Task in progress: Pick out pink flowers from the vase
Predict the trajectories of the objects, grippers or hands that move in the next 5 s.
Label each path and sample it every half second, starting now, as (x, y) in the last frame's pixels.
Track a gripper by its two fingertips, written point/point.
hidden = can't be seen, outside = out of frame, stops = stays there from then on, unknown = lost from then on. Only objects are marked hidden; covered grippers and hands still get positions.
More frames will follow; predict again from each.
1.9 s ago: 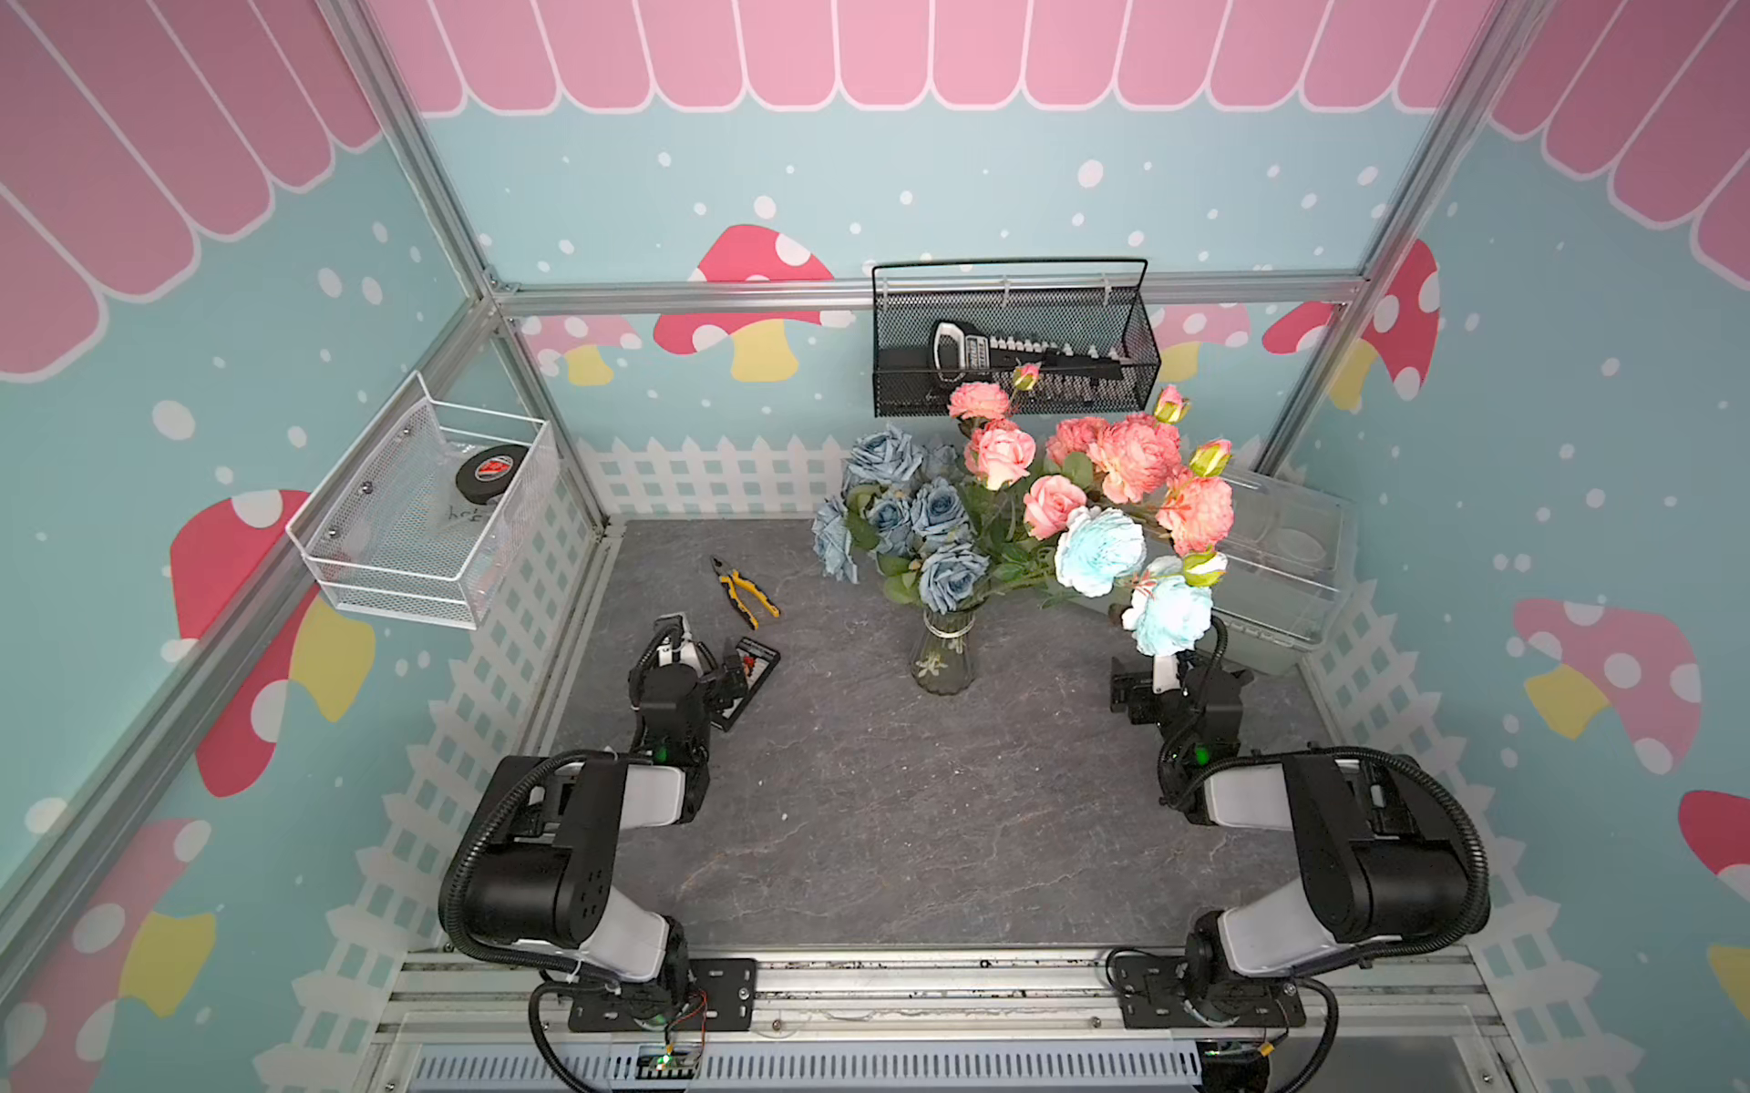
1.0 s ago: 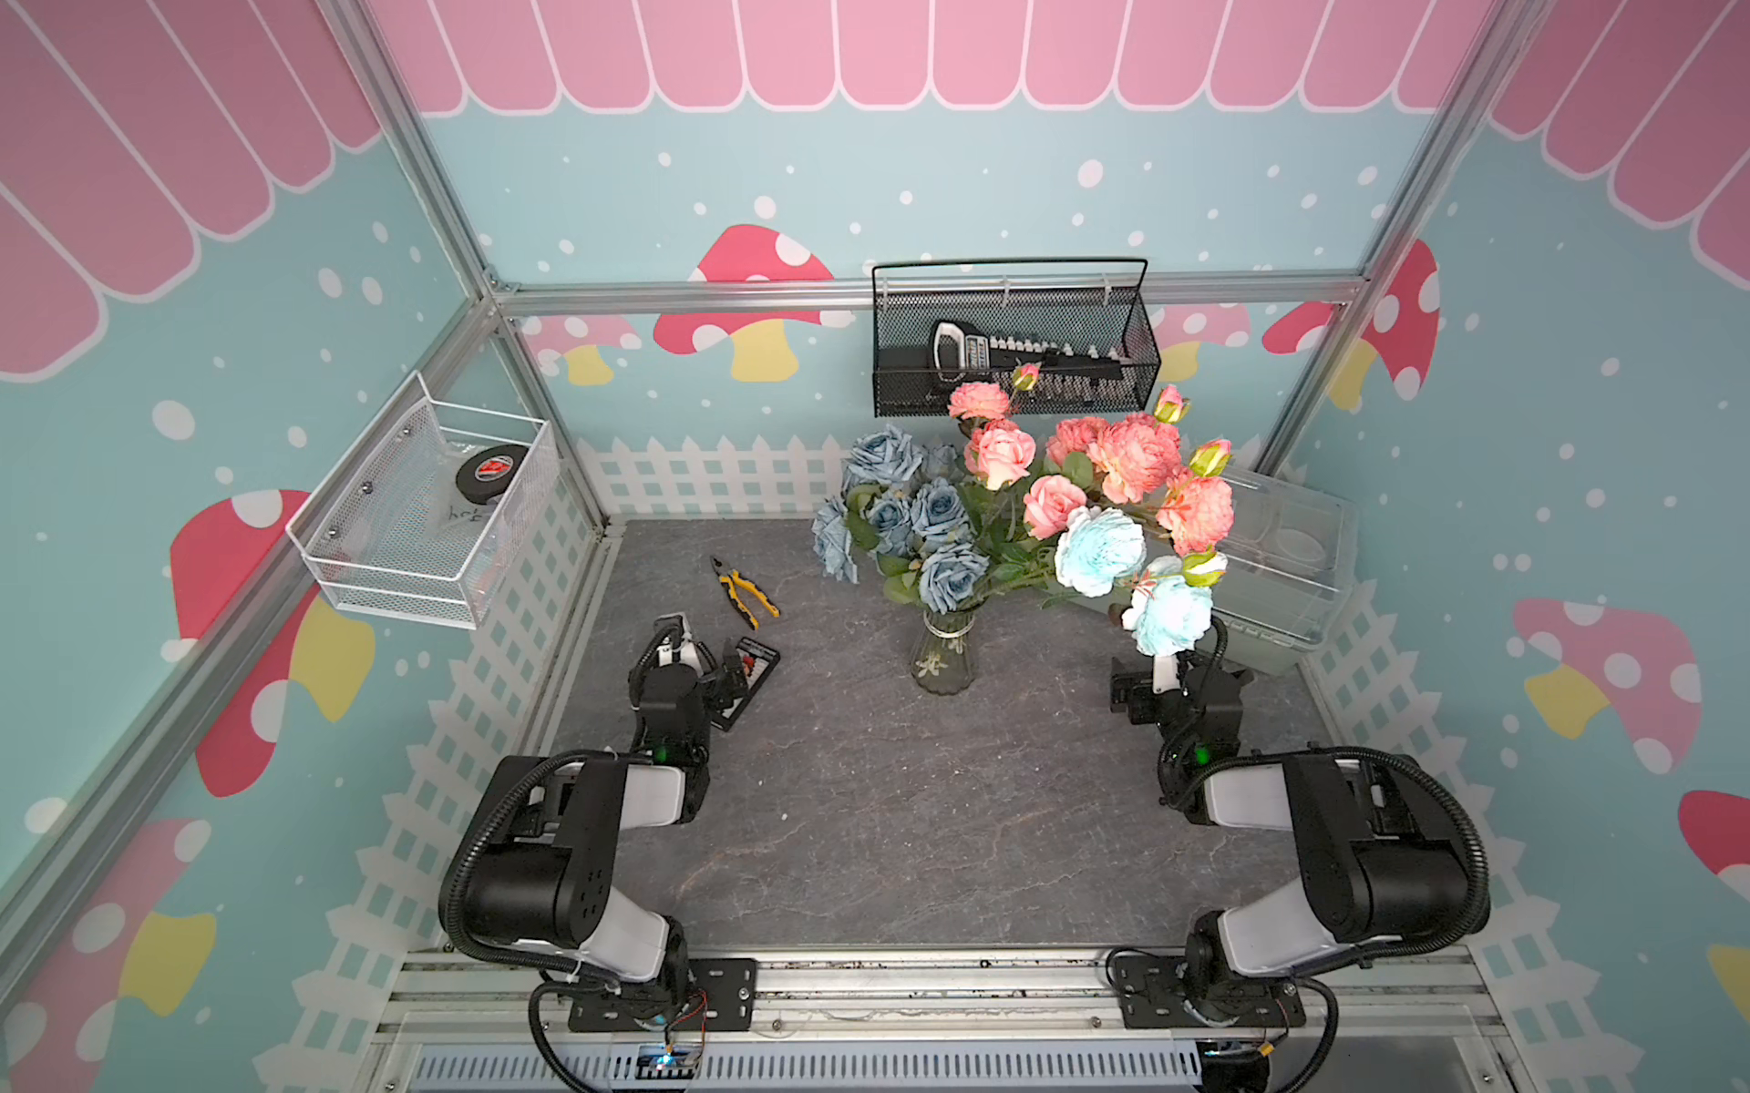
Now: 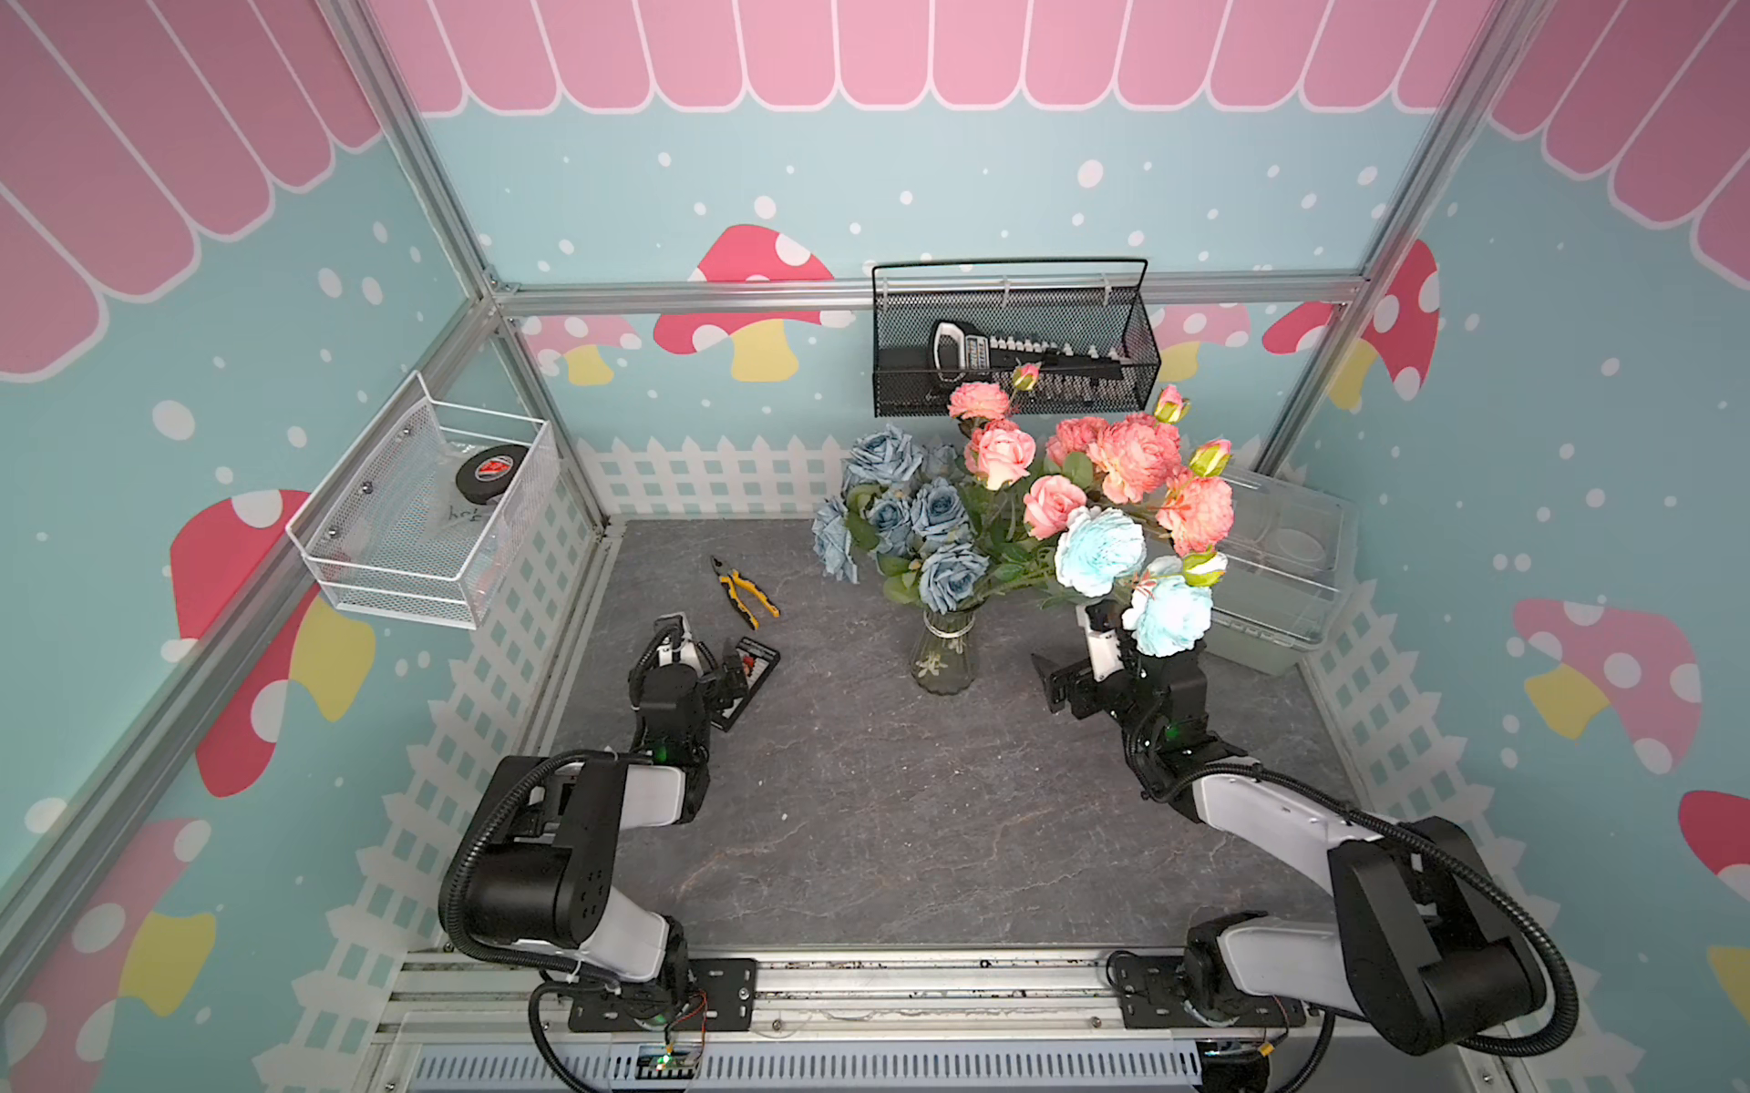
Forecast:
pink peony stem: (1099, 519) (1099, 519) (1099, 519) (1099, 519) (1096, 519) (1068, 524) (979, 563) (889, 566) (853, 538) (875, 552) (883, 557)
pink peony stem: (1072, 492) (1072, 492) (1072, 492) (1072, 492) (1070, 491) (1057, 492) (1031, 516) (995, 546) (971, 552) stops
light blue flower stem: (1105, 577) (1105, 577) (1105, 577) (1105, 577) (1098, 576) (1049, 575) (875, 604) (774, 538) (744, 522) (765, 547) (774, 557)
left gripper: (645, 659)/(738, 656) (645, 659)/(738, 656) (645, 659)/(738, 656) (645, 659)/(738, 656) (644, 656)/(737, 651) (640, 646)/(733, 629) (659, 650)/(757, 637) (659, 656)/(760, 642) (653, 664)/(760, 645) (659, 668)/(764, 651) (690, 669)/(794, 660)
right gripper: (1034, 656)/(1121, 628) (979, 659)/(1050, 618) (964, 657)/(1028, 614) (952, 655)/(1011, 611) (937, 652)/(992, 607) (918, 644)/(977, 608) (894, 637)/(960, 615) (878, 620)/(949, 612) (875, 618)/(946, 612) (875, 647)/(952, 630) (918, 685)/(997, 656)

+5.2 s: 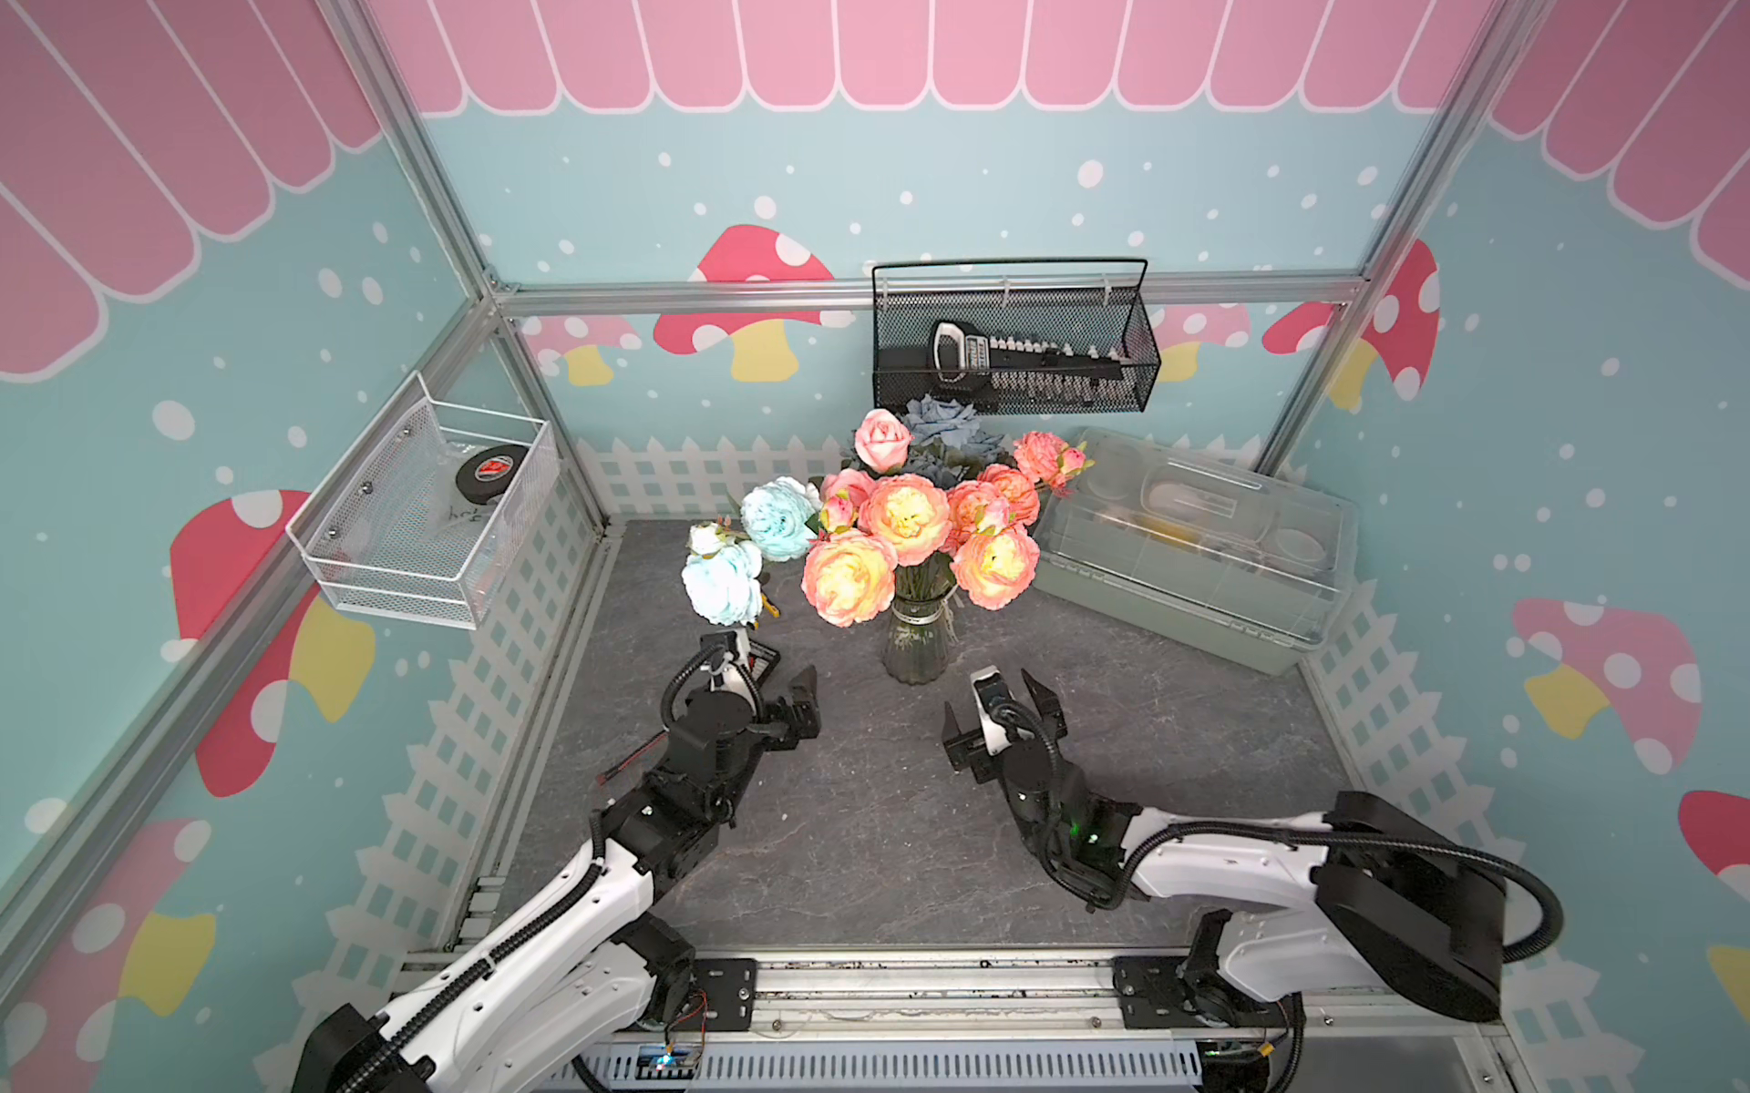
pink peony stem: (883, 557) (883, 557) (883, 557) (883, 557) (882, 557) (874, 553) (855, 527) (830, 481) (798, 434) (840, 448) (891, 484)
left gripper: (708, 669)/(812, 664) (809, 702)/(900, 719) (848, 650)/(922, 669) (858, 632)/(926, 650) (866, 617)/(928, 633) (868, 610)/(918, 622) (884, 587)/(902, 592) (883, 559)/(896, 564) (872, 539)/(883, 545) (883, 548)/(894, 553) (891, 568)/(902, 574)
right gripper: (946, 702)/(1025, 669) (1034, 694)/(1127, 686) (1050, 697)/(1146, 697) (1053, 697)/(1149, 697) (1055, 697)/(1151, 697) (1053, 696)/(1152, 696) (1054, 695)/(1153, 695) (1048, 697)/(1149, 696) stops

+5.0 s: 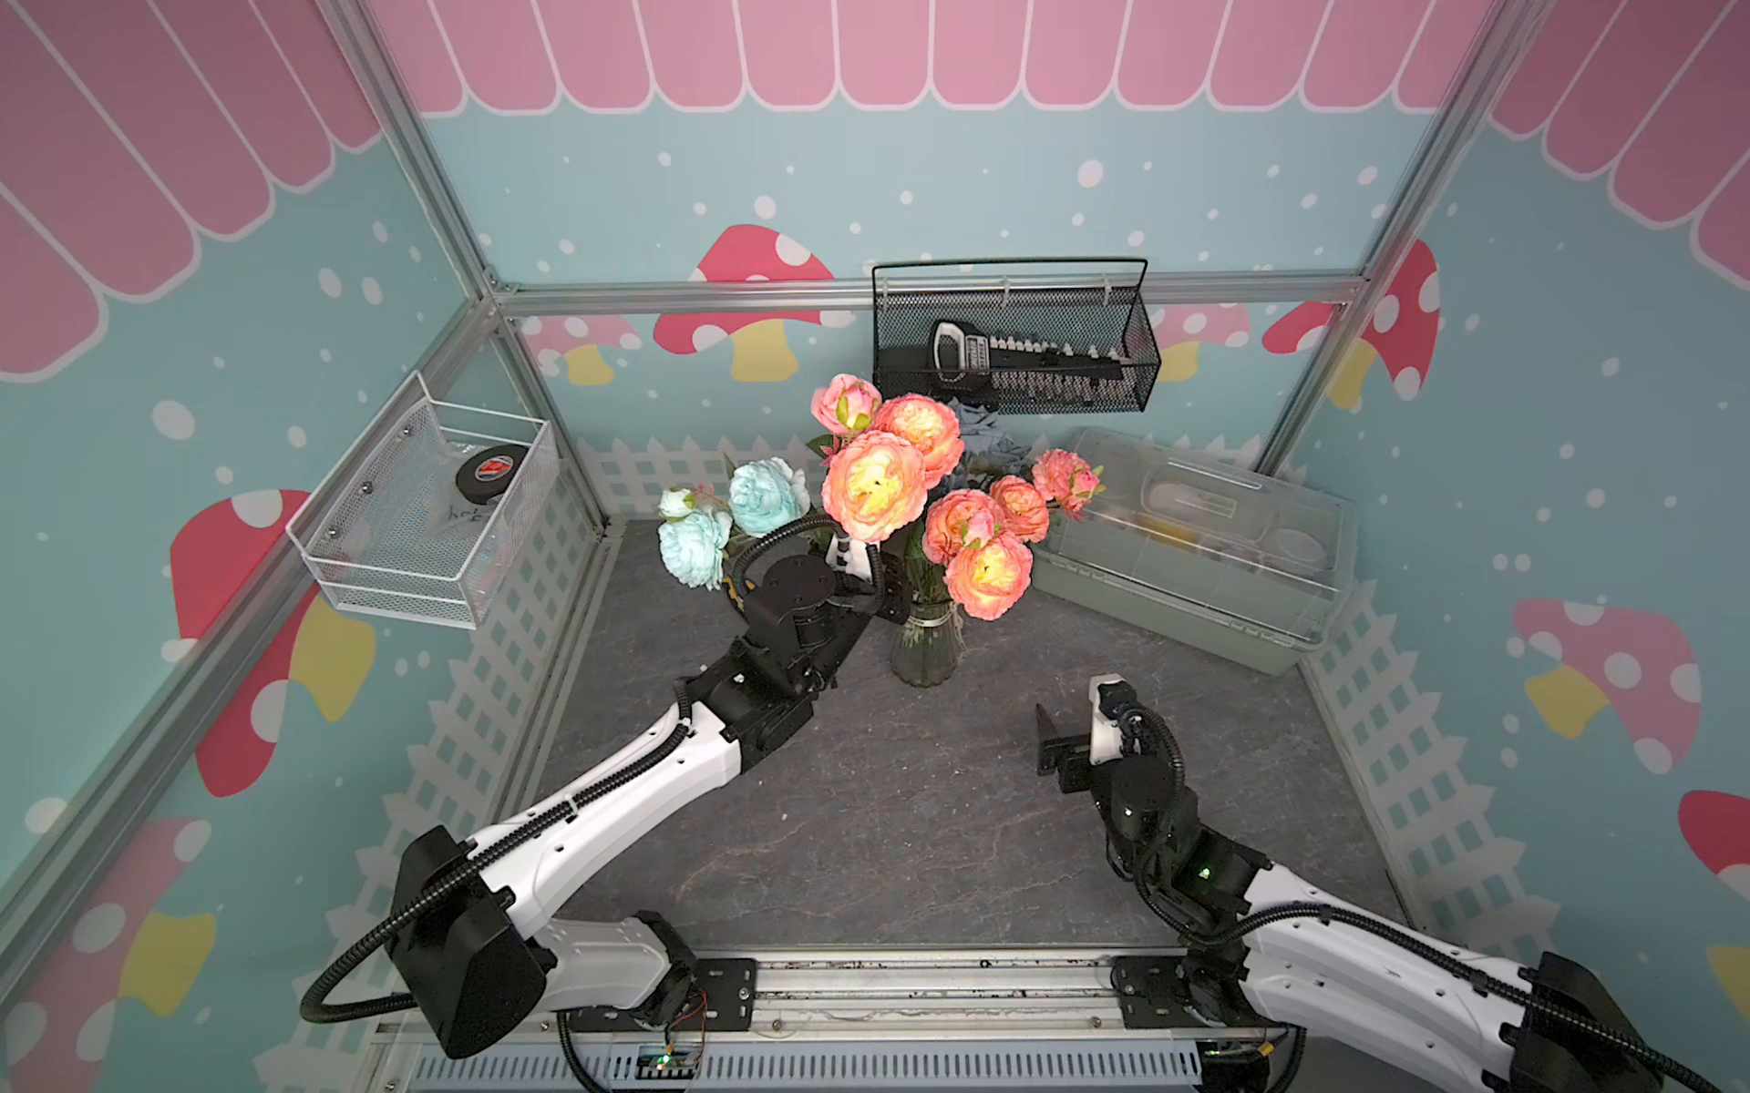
pink peony stem: (891, 484) (905, 514) (896, 528) (894, 533) (890, 528) (879, 506) (862, 500) (769, 437) (649, 402) (624, 418) (662, 455)
pink peony stem: (965, 560) (965, 560) (965, 560) (965, 560) (965, 560) (965, 558) (962, 560) (962, 560) (966, 568) (988, 584) (1036, 570)
light blue flower stem: (755, 533) (760, 533) (763, 537) (766, 541) (766, 542) (769, 544) (771, 546) (765, 546) (759, 542) (777, 550) (791, 565)
left gripper: (891, 568)/(902, 574) (897, 593)/(908, 598) (901, 615)/(923, 632) (894, 606)/(928, 622) (886, 603)/(922, 618) (910, 598)/(924, 606) (903, 590)/(914, 595) (869, 548)/(879, 555) (819, 529)/(827, 537) (797, 560)/(804, 569) (793, 608)/(799, 616)
right gripper: (1036, 702)/(1137, 697) (1034, 705)/(1132, 697) (1034, 705)/(1132, 697) (1033, 706)/(1132, 697) (1031, 707)/(1130, 697) (1034, 702)/(1132, 697) (1034, 702)/(1132, 697) (1025, 696)/(1122, 690) (986, 696)/(1076, 678) (941, 727)/(1000, 671) (937, 707)/(974, 641)

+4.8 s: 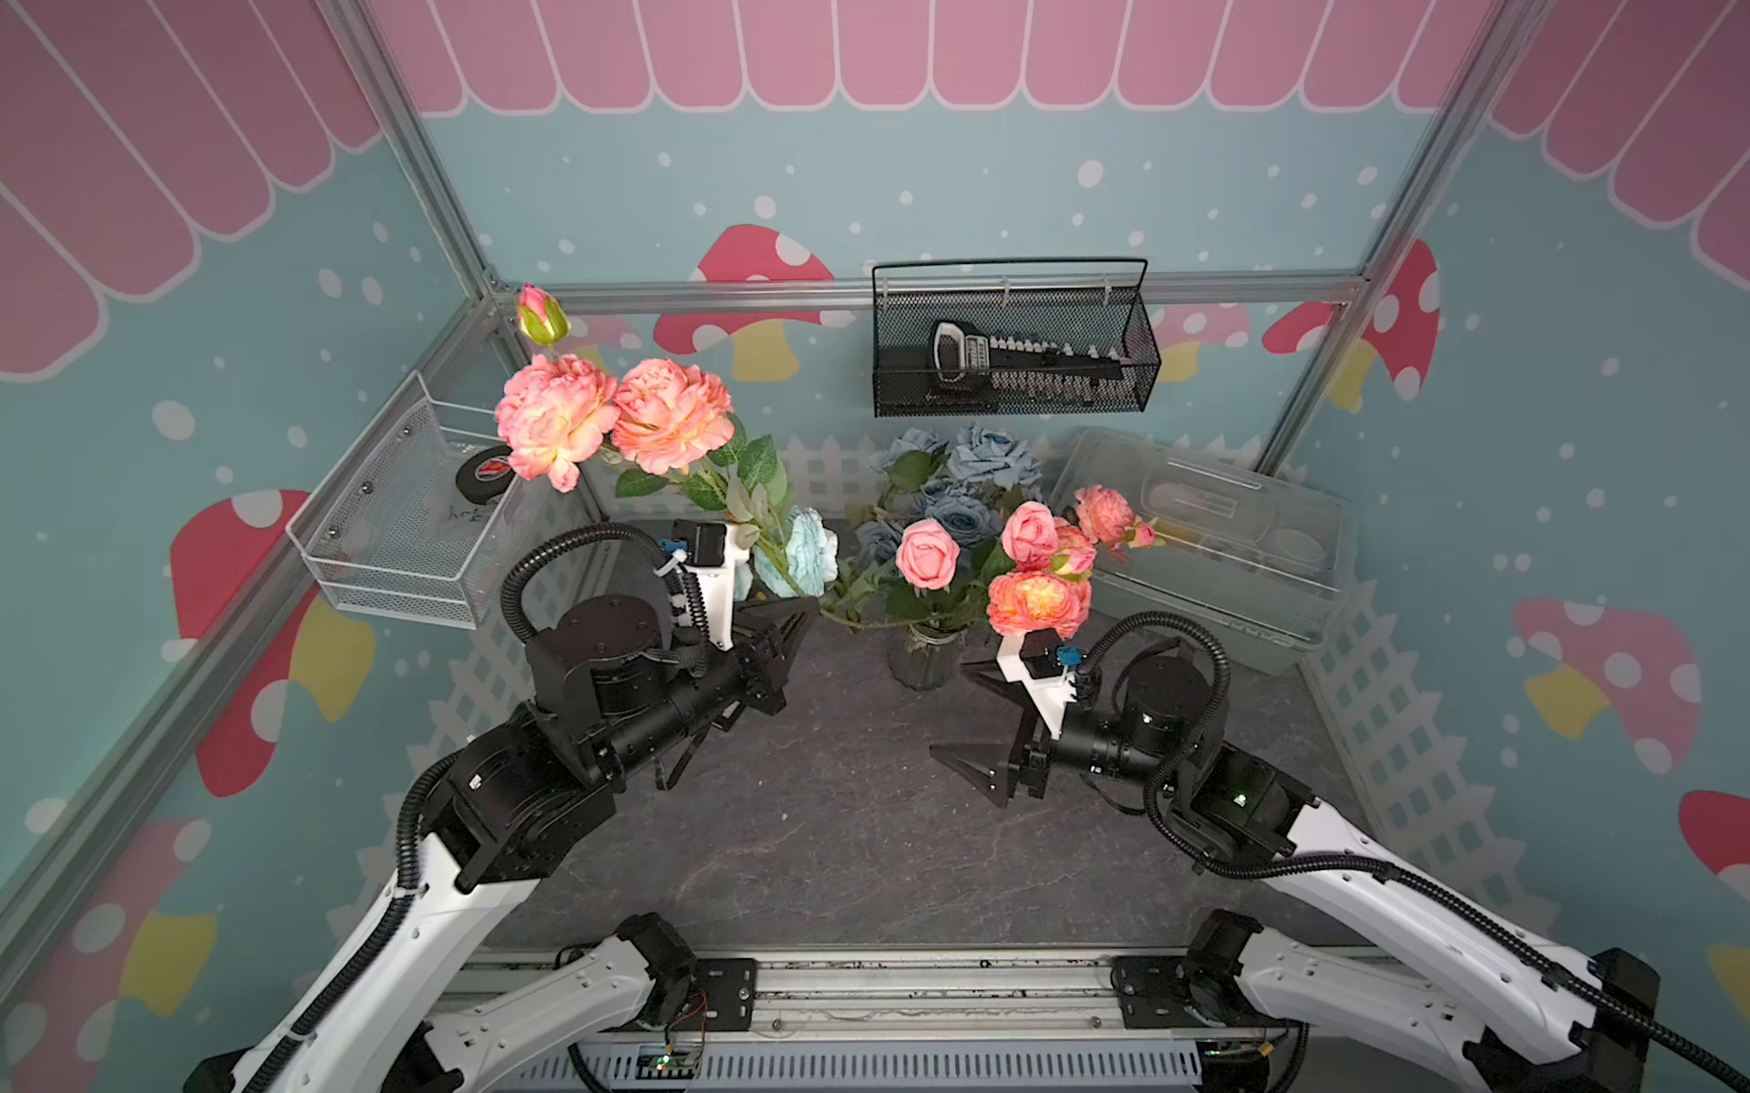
pink peony stem: (667, 451) (656, 459) (700, 475) (757, 503) (808, 527) (841, 532) (875, 504) (1106, 361) (1188, 394) (1094, 532) (1014, 606)
pink peony stem: (1012, 590) (1064, 546) (1016, 508) (1025, 520) stops
light blue flower stem: (787, 568) (796, 560) (778, 530) (799, 532) (815, 539) stops
left gripper: (809, 604)/(815, 612) (774, 612)/(782, 620) (800, 610)/(808, 618) (837, 640)/(843, 649) (869, 675)/(874, 683) (885, 687)/(895, 701) (873, 646)/(903, 696) (853, 615)/(904, 681) (898, 655)/(963, 703) (944, 681)/(1008, 715) (977, 659)/(1035, 682)
right gripper: (930, 749)/(962, 667) (946, 659)/(987, 612) (954, 652)/(999, 602) (954, 700)/(992, 636) (939, 760)/(963, 690) (919, 793)/(930, 748) (952, 752)/(963, 740) (1087, 654)/(1100, 647) (1139, 623)/(1153, 620) (1078, 655)/(1091, 652) (1029, 673)/(1043, 670)

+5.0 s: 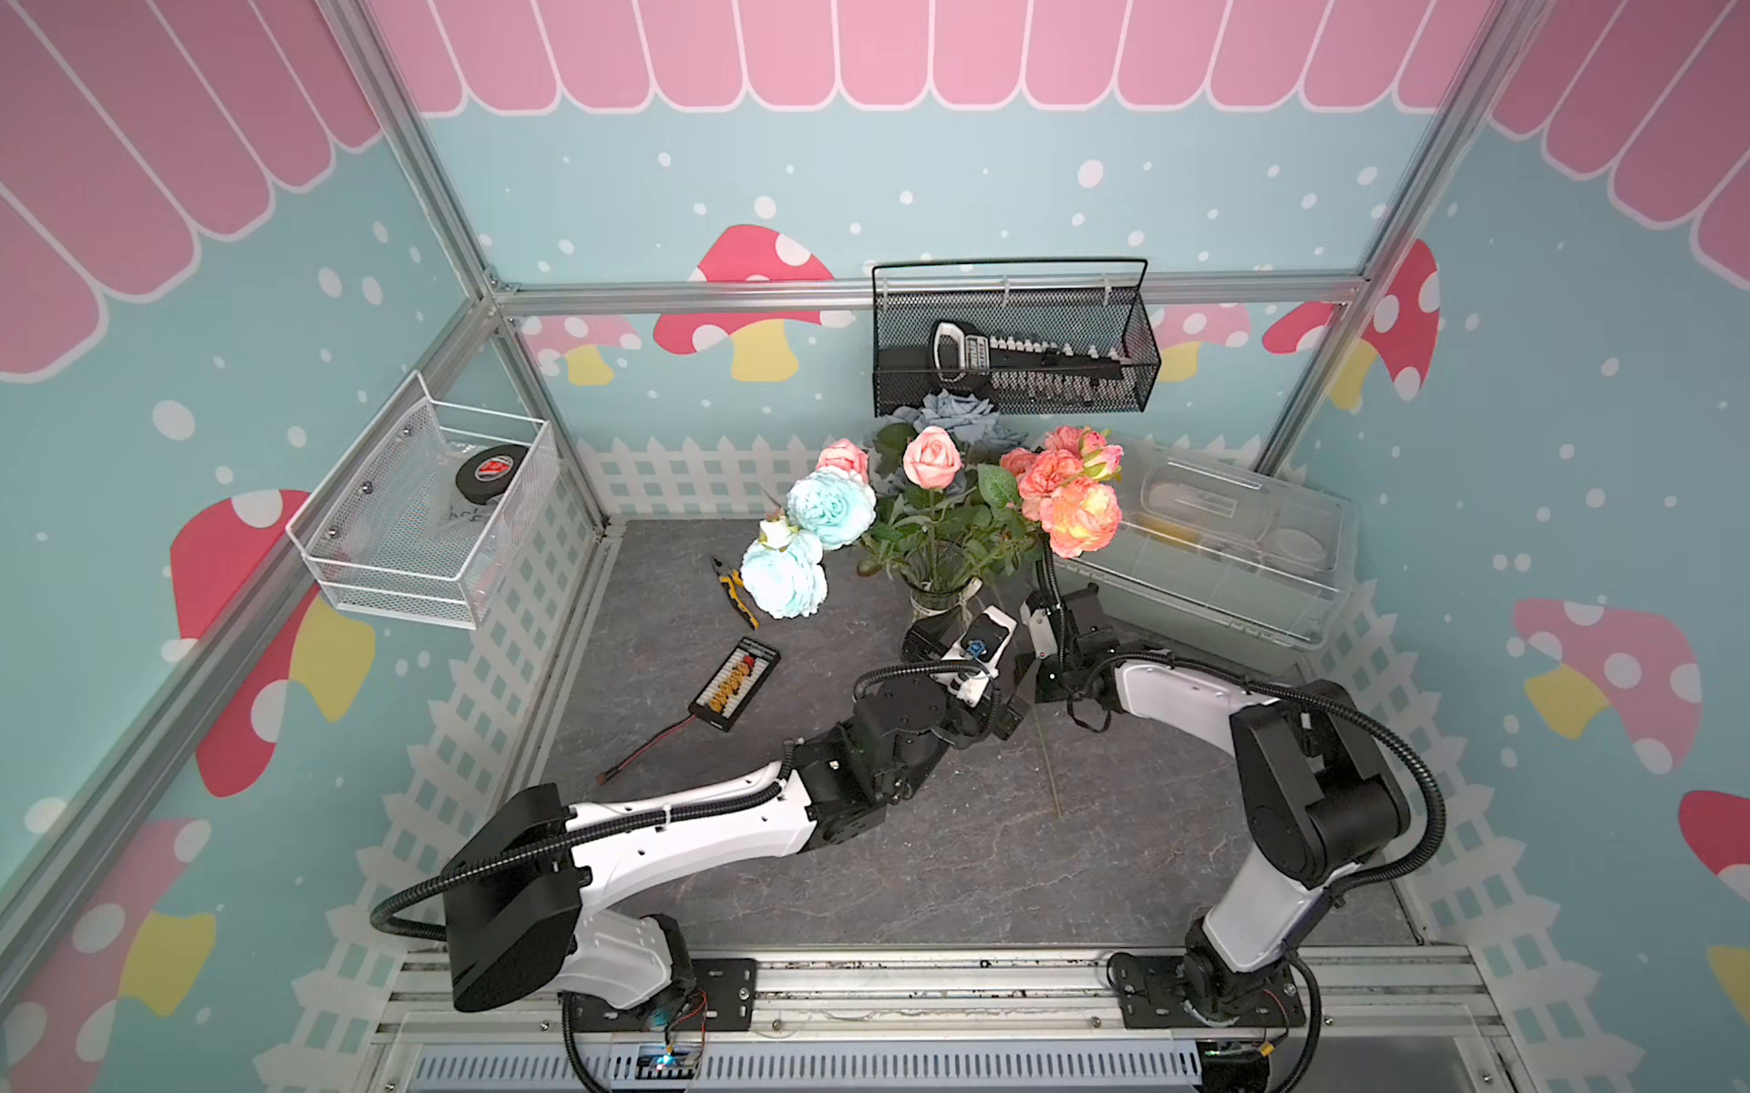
pink peony stem: (1034, 527) (1034, 527) (1034, 527) (1034, 527) (1027, 527) (1025, 530) (1027, 530) (1023, 525) (987, 477) (938, 333) (974, 393)
light blue flower stem: (826, 546) (826, 546) (826, 546) (826, 546) (826, 546) (826, 549) (826, 549) (826, 549) (826, 549) hidden (787, 522)
left gripper: (979, 656)/(1036, 678) (972, 622)/(1032, 637) (973, 613)/(1033, 624) (967, 594)/(1022, 605) (967, 573)/(1009, 581) (977, 568)/(997, 574) (979, 568)/(993, 574) (978, 568)/(992, 573) (965, 558)/(979, 564) (965, 489)/(976, 497) (993, 538)/(1001, 546)
right gripper: (1028, 672)/(1042, 669) (1021, 682)/(1056, 672) (1044, 667)/(1108, 658) (1076, 671)/(1153, 665) (1081, 674)/(1160, 667) (1078, 675)/(1159, 669) (1077, 677)/(1159, 669) (1077, 678)/(1159, 670) (1075, 676)/(1156, 670) (1042, 653)/(1105, 631) (1028, 645)/(1061, 587)

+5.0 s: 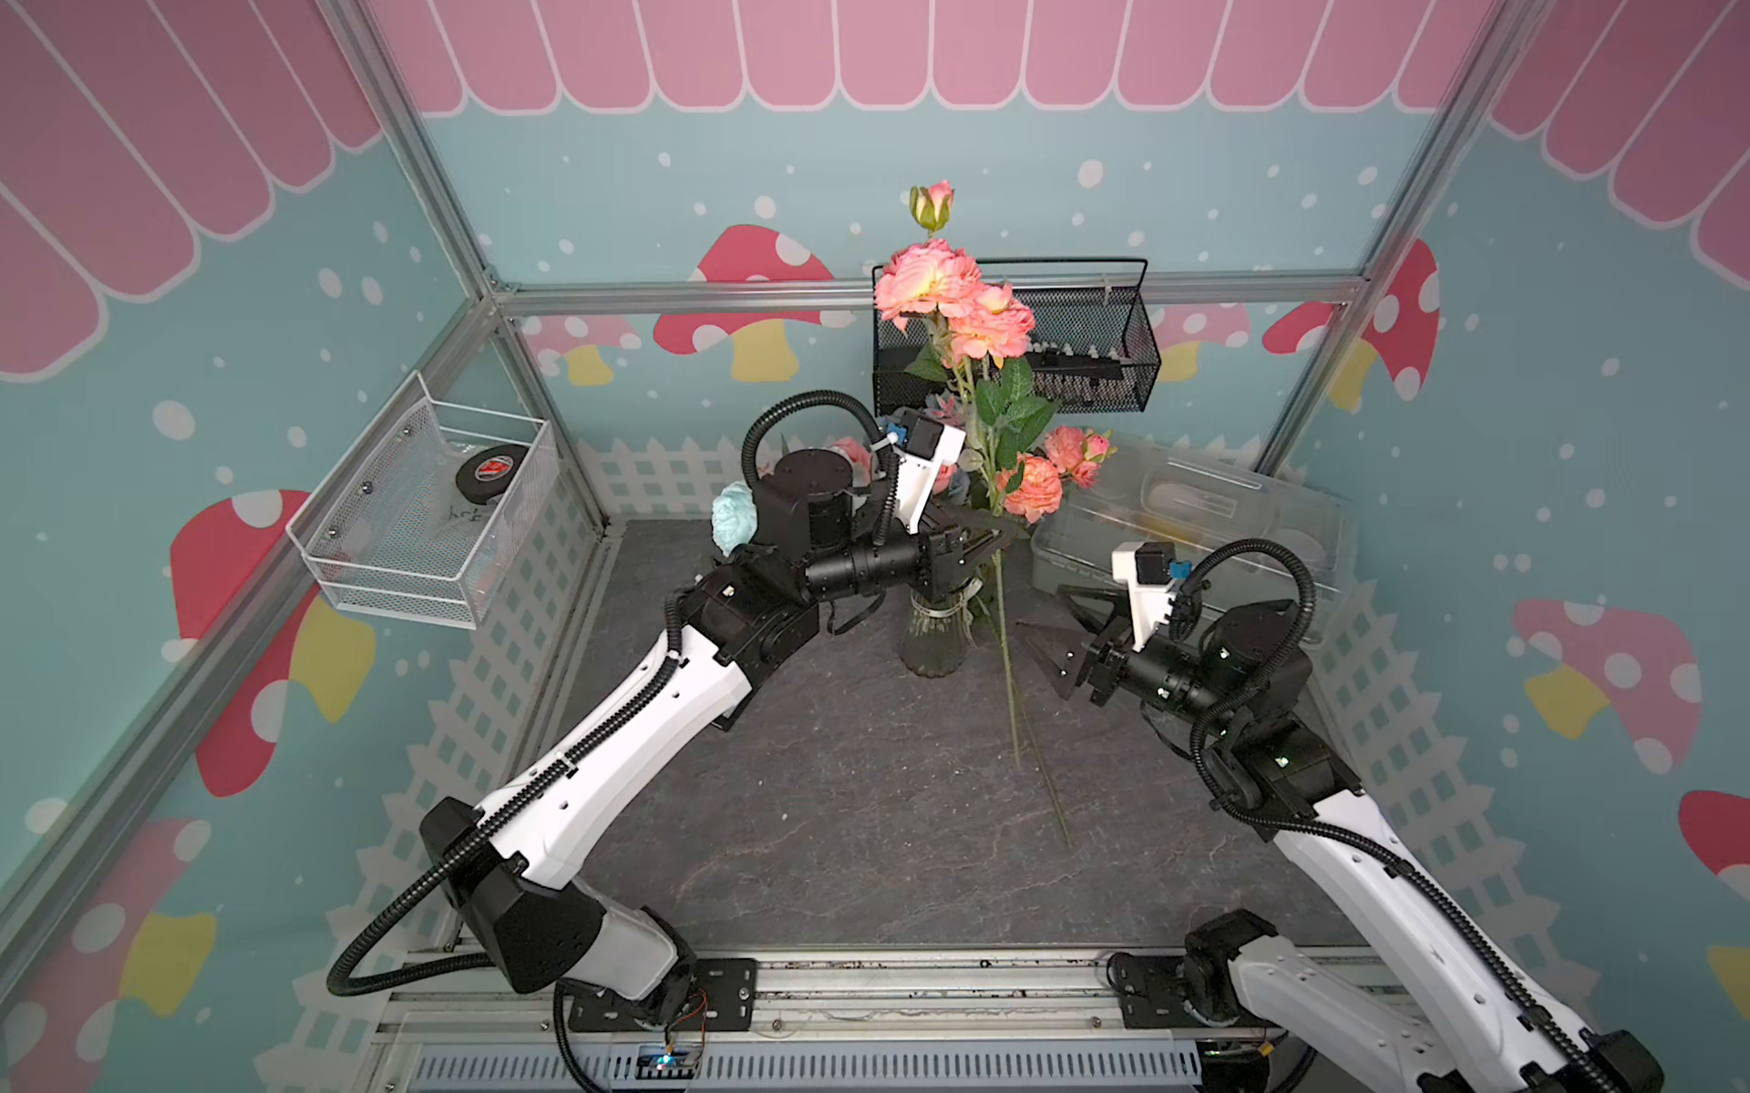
pink peony stem: (974, 393) (984, 410) (1017, 411) (1109, 430) (1118, 488) (1042, 560) (995, 593) (976, 607) stops
light blue flower stem: (787, 522) (790, 526) (790, 532) (807, 546) (819, 550) (820, 544) (820, 546) (821, 544) (822, 539) (819, 534) (802, 529)
left gripper: (993, 538)/(1001, 546) (1001, 546)/(1007, 555) (990, 554)/(1004, 592) (985, 585)/(1022, 622) (978, 587)/(1032, 609) (956, 567)/(1018, 575) (918, 572)/(984, 578) (899, 572)/(966, 577) (893, 568)/(958, 574) (889, 565)/(950, 570) (891, 559)/(945, 567)
right gripper: (1028, 645)/(1061, 587) (1006, 639)/(1030, 610) (1030, 623)/(1043, 613) (1092, 617)/(1105, 612) (1100, 633)/(1114, 630) (1054, 661)/(1078, 656) (1022, 675)/(1072, 664) (1011, 678)/(1073, 665) (1015, 673)/(1080, 661) (1018, 669)/(1087, 658) (1024, 665)/(1094, 656)

